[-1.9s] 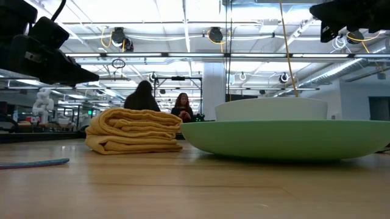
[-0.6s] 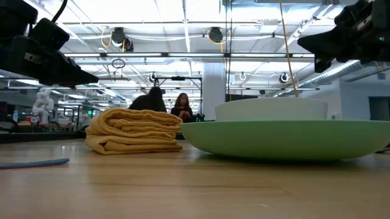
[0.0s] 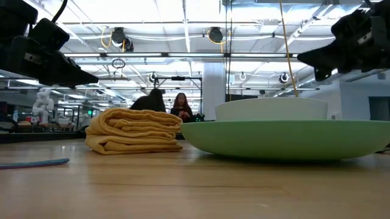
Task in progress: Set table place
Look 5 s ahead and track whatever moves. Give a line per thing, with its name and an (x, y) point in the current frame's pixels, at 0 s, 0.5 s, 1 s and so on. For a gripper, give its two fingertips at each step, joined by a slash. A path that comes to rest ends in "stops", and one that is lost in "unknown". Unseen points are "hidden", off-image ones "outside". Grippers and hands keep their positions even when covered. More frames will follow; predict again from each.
robot's left gripper: (97, 81)/(96, 81) (96, 81)/(95, 81) (81, 48)/(80, 47) (58, 6)/(55, 4) (85, 7)/(83, 6) (81, 17)/(78, 15) (38, 59)/(34, 58) (15, 66)/(10, 63) outside outside outside
robot's right gripper: (299, 63)/(299, 63) (300, 67)/(300, 67) (300, 67)/(300, 67) (300, 69)/(300, 69) (300, 69)/(300, 69) (300, 71)/(300, 71) (300, 71)/(300, 71) (300, 71)/(300, 71) (300, 71)/(300, 71) (300, 75)/(300, 75) (300, 76)/(300, 76)

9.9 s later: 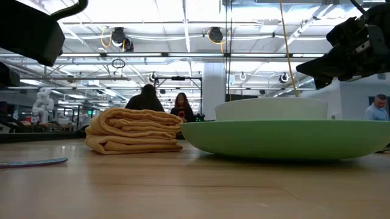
iridescent metal spoon: (11, 165) (13, 164) (13, 160) (12, 142) (14, 156) (13, 161) stops

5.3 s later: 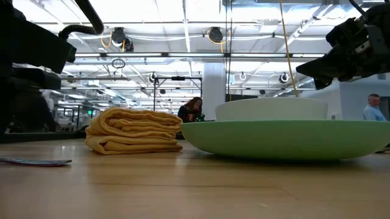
iridescent metal spoon: (13, 162) (9, 164) (8, 160) (14, 139) (20, 115) (21, 98) (22, 64) (26, 35) (30, 28) (34, 26) (51, 20)
robot's left gripper: outside outside outside outside outside outside outside (8, 39)/(8, 39) (9, 40)/(9, 40) (21, 38)/(21, 38) (63, 18)/(62, 18)

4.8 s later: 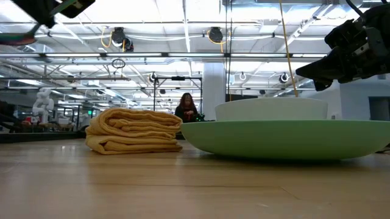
iridescent metal spoon: (37, 26) (61, 17) (46, 23) (51, 12) (61, 20) (95, 18) (126, 19) (143, 25) (183, 22) (217, 25) (230, 22)
robot's left gripper: (47, 25)/(47, 25) (83, 5)/(83, 5) (38, 30)/(38, 30) (64, 4)/(64, 4) (74, 16)/(74, 16) outside (143, 8)/(143, 8) (152, 9)/(152, 9) (198, 6)/(198, 6) (227, 13)/(227, 13) (240, 10)/(240, 10)

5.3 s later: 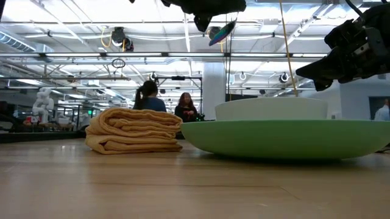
iridescent metal spoon: (234, 19) (264, 35) (280, 61) (283, 75) (280, 83) (292, 86) (288, 102) (287, 106) (286, 110) stops
white bowl: (271, 119) (271, 119) (271, 119) (271, 119) (271, 119) (271, 119) (271, 119) (264, 119) (258, 119) (254, 119) (253, 119)
robot's left gripper: (242, 5)/(242, 5) (269, 28)/(269, 28) (282, 62)/(282, 62) (284, 73)/(284, 73) (272, 89)/(272, 89) (285, 93)/(285, 93) (272, 113)/(272, 113) (266, 124)/(266, 124) (263, 125)/(263, 125) (260, 128)/(260, 128) (260, 128)/(259, 128)

